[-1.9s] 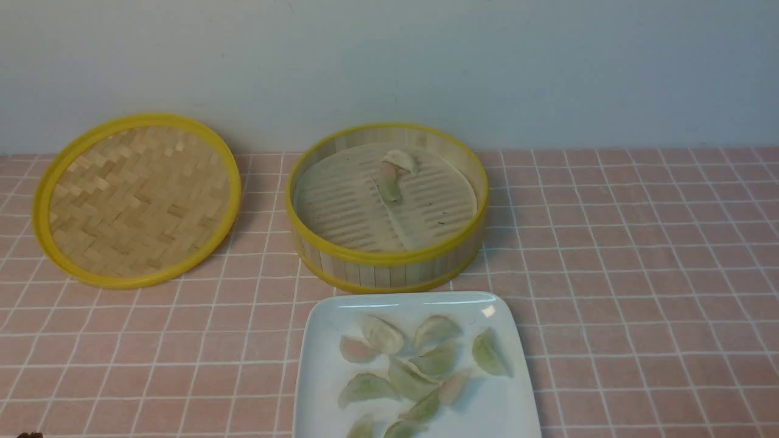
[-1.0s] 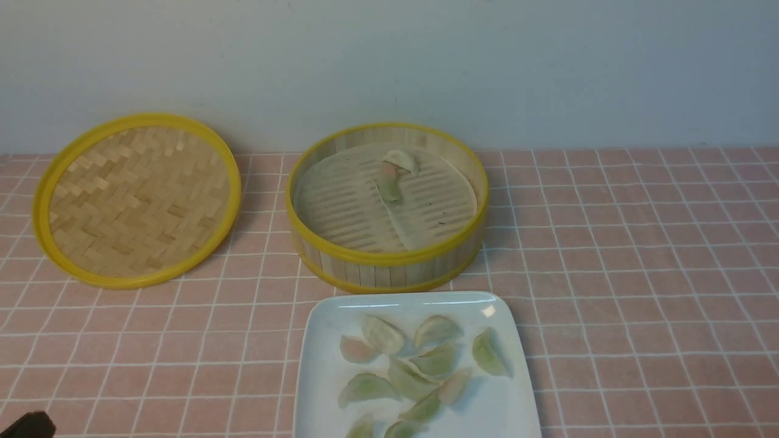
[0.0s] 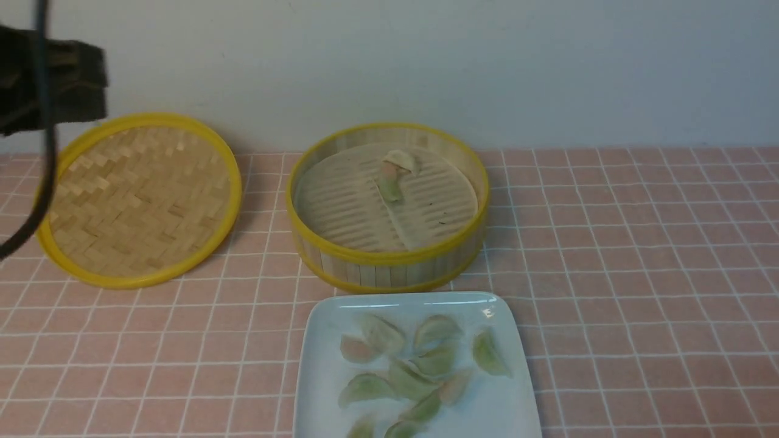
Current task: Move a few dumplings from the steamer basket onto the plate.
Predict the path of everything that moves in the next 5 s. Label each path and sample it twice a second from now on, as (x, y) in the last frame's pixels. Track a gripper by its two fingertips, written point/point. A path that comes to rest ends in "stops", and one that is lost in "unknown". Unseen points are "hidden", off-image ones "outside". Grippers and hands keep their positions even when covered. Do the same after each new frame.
green dumpling: (389, 190) (389, 190) (389, 190) (384, 155) (379, 120) (351, 131) (375, 293) (417, 341) (418, 344) stops
pale cream dumpling: (382, 335) (382, 335) (382, 335) (382, 335) (382, 335) (382, 335) (382, 335) (387, 331) (389, 328) (390, 324) (392, 321)
robot's left gripper: (105, 103)/(105, 103) (297, 104)/(297, 104) (378, 168)/(378, 168) (375, 165)/(403, 175) (388, 170)/(396, 173) (352, 123)/(362, 126) (378, 277)/(387, 281) (408, 294)/(433, 311) (394, 115)/(395, 115) (389, 169)/(413, 178) (397, 165)/(410, 170)

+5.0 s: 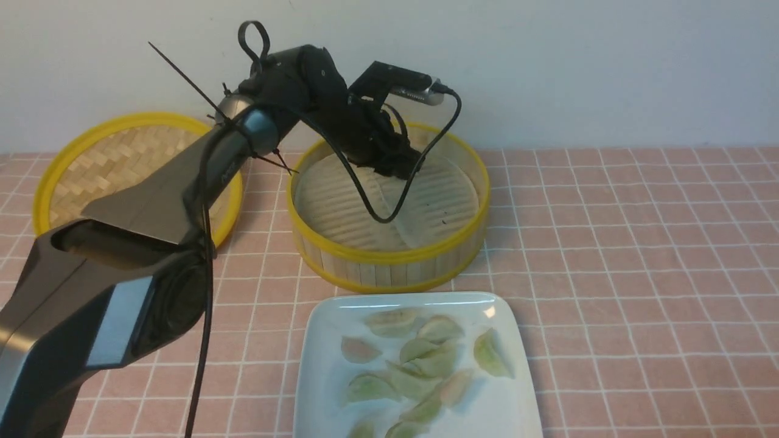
white dumpling: hidden (402, 161) (402, 161) (402, 161) (402, 161) (402, 161) (402, 161) hidden (417, 150) (398, 102) (387, 74)
robot's left gripper: (397, 165)/(410, 170) (384, 53)/(401, 56) (333, 340)/(348, 347) (322, 390)/(339, 399) (331, 265)/(352, 272) (378, 124)/(378, 124) (385, 136)/(407, 159) (390, 152)/(410, 175) (402, 150)/(408, 156) (376, 67)/(385, 72) (313, 205)/(325, 209)

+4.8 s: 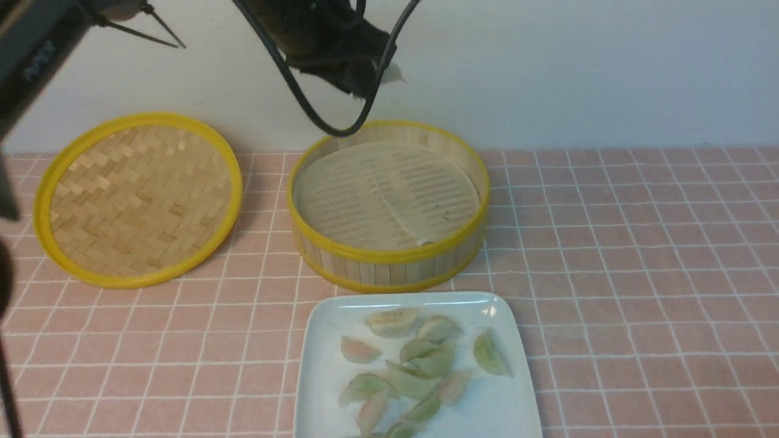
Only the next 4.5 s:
white dumpling: (387, 74) hidden hidden hidden (441, 415) stops
robot's left gripper: (354, 85)/(365, 89) (312, 380)/(324, 387) (393, 410)/(404, 419) (427, 422)/outside (346, 260)/(346, 260) (227, 311)/(227, 311) (168, 321)/(168, 321) (44, 400)/(44, 400) outside outside

